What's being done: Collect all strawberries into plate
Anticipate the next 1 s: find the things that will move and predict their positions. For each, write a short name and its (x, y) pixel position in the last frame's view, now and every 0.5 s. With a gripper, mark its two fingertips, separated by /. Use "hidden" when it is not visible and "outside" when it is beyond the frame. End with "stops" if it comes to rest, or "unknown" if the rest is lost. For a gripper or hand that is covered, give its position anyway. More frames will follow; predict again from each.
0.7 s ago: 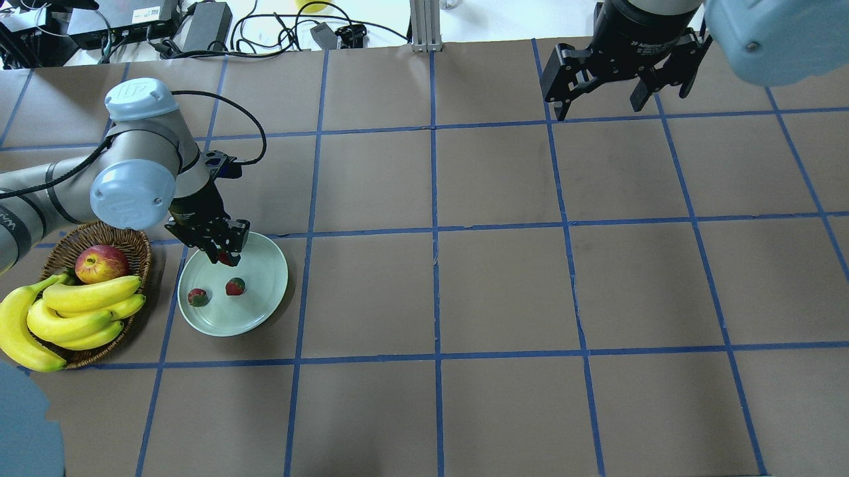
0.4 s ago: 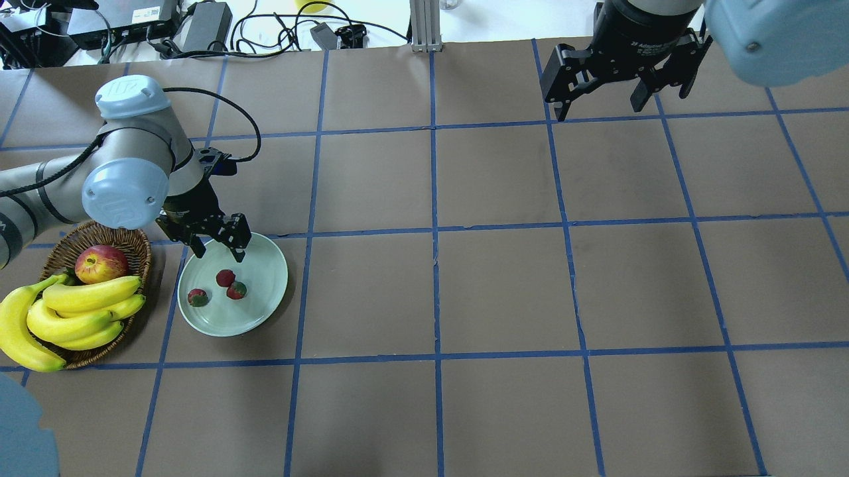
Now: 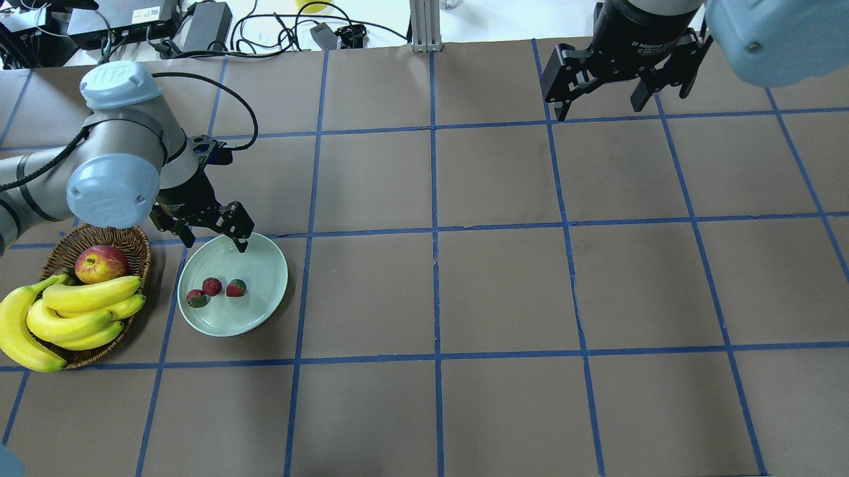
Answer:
robot's left gripper: (194, 244)/(242, 248) (189, 195)/(245, 197) (213, 177)/(276, 181)

